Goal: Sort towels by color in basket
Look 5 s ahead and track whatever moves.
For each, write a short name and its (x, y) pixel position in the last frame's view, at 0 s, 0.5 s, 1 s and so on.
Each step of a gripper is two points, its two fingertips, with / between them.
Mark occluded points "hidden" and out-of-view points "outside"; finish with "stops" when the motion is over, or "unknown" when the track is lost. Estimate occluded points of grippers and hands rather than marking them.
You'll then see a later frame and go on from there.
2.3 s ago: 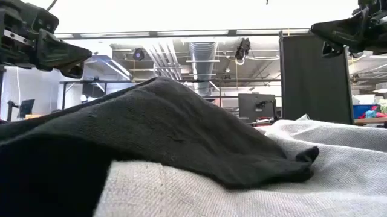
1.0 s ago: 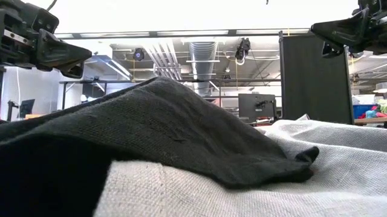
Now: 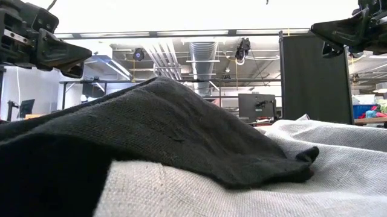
left gripper: (91, 54)/(91, 52) (93, 46)/(93, 44) (95, 37)/(95, 35) (97, 28)/(96, 27) (103, 39)/(103, 37) (106, 32)/(105, 31) (91, 52)/(92, 51) (76, 72)/(78, 70) (60, 89)/(63, 87) (44, 99)/(48, 99) (42, 124)/(49, 122)
right gripper: (311, 29)/(311, 27) (310, 27)/(311, 25) (309, 25)/(310, 23) (308, 22)/(309, 20) (295, 30)/(296, 28) (294, 28)/(296, 26) (296, 35)/(297, 33) (298, 42)/(299, 40) (299, 48)/(300, 46) stops

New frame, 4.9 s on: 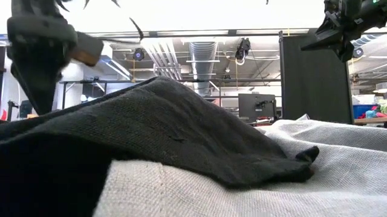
black towel: (127, 142) (127, 142) (124, 142) (121, 142) (124, 123) (129, 94) (130, 61) (119, 46) (104, 44) (95, 55) (89, 83)
left gripper: (42, 119)/(48, 118) (41, 143)/(53, 140) (50, 124)/(58, 122) (59, 105)/(63, 104) (94, 57)/(96, 56) (114, 19)/(117, 18) outside outside outside outside (98, 28)/(100, 28)
right gripper: (299, 49)/(301, 47) (299, 49)/(301, 48) (300, 51)/(301, 49) (301, 52)/(302, 50) (301, 53)/(302, 52) (301, 55)/(302, 53) (301, 56)/(302, 54) (300, 56)/(301, 54) (300, 56)/(301, 54) (300, 57)/(301, 55) (300, 59)/(302, 57)

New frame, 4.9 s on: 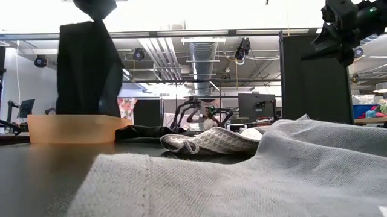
black towel: (88, 81) (96, 91) (82, 95) (81, 100) (86, 105) (90, 105) (80, 111) (83, 115) (80, 117) stops
left gripper: (98, 24)/(100, 24) (98, 45)/(101, 45) (79, 51)/(81, 50) (84, 61)/(87, 60) (98, 72)/(100, 71) (99, 73)/(102, 72) (85, 87)/(88, 87) (102, 99)/(104, 98) (87, 104)/(90, 103) (85, 108)/(87, 107) (88, 111)/(90, 110)

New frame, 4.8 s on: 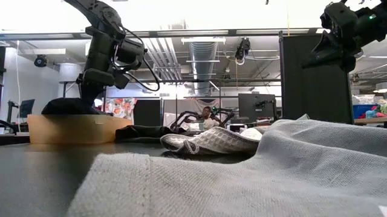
left gripper: (85, 109)/(88, 108) (92, 114)/(94, 113) (89, 107)/(91, 106) (85, 100)/(87, 99) (82, 93)/(84, 92) (85, 103)/(85, 102) (87, 113)/(85, 112) (89, 117)/(86, 116) (90, 113)/(87, 112) (91, 110)/(89, 108) (95, 103)/(88, 102)

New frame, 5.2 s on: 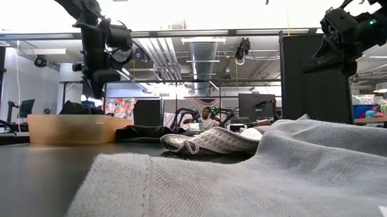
left gripper: (99, 99)/(86, 98) (88, 113)/(82, 110) (88, 128)/(75, 124) (88, 123)/(78, 119) (90, 106)/(85, 103) (111, 78)/(107, 77) (126, 58)/(125, 57) (129, 63)/(127, 62) (130, 67)/(128, 66) (128, 65)/(126, 63) (128, 63)/(126, 62)
right gripper: (302, 72)/(303, 70) (302, 72)/(303, 70) (302, 72)/(303, 70) (302, 72)/(303, 70) (301, 70)/(302, 68) (292, 60)/(294, 58) (270, 48)/(271, 46) (260, 35)/(260, 31) (248, 51)/(247, 48) (233, 75)/(231, 71) (227, 106)/(223, 99)

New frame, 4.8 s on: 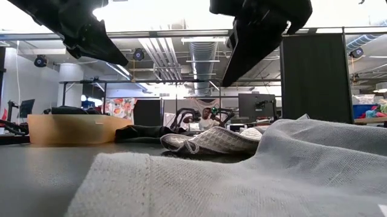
gray waffle-weave towel: (223, 141) (223, 141) (223, 141) (220, 141) (219, 137) (235, 88) (235, 82) (236, 76) (237, 70) (233, 60) (213, 40)
left gripper: (128, 64)/(126, 63) (128, 63)/(126, 62) (129, 62)/(127, 61) (129, 62)/(127, 61) (129, 66)/(128, 64) (145, 39)/(143, 36) (171, 23)/(169, 21) (198, 6)/(195, 6) (216, 0)/(209, 4) (218, 0)/(211, 3) outside
right gripper: (225, 87)/(222, 84) (231, 134)/(223, 121) (227, 156)/(220, 142) (224, 159)/(219, 150) (222, 151)/(220, 148) (229, 43)/(227, 41) outside outside outside outside outside

